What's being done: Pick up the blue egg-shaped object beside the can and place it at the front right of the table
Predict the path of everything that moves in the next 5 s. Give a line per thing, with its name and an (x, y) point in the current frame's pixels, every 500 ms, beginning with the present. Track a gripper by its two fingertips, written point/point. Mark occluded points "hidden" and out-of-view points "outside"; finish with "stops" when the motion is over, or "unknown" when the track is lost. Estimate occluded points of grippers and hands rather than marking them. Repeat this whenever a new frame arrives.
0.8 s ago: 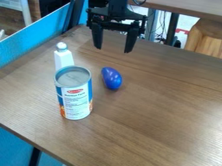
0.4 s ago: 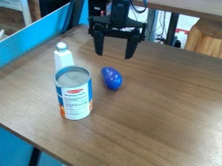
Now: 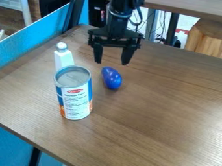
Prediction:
blue toy eggplant: (112, 78) (112, 78) (114, 79) (132, 76) (151, 95) (172, 145) (177, 154) (178, 153) (183, 153) stops
black robot gripper: (99, 63)/(124, 64) (100, 76)/(123, 79) (103, 83)/(122, 88) (118, 82)/(142, 87) (135, 100)/(163, 107) (153, 148)/(186, 156) (158, 154)/(192, 165) (160, 148)/(194, 165) (166, 136)/(203, 154) (112, 75)/(145, 82) (59, 38)/(88, 44)

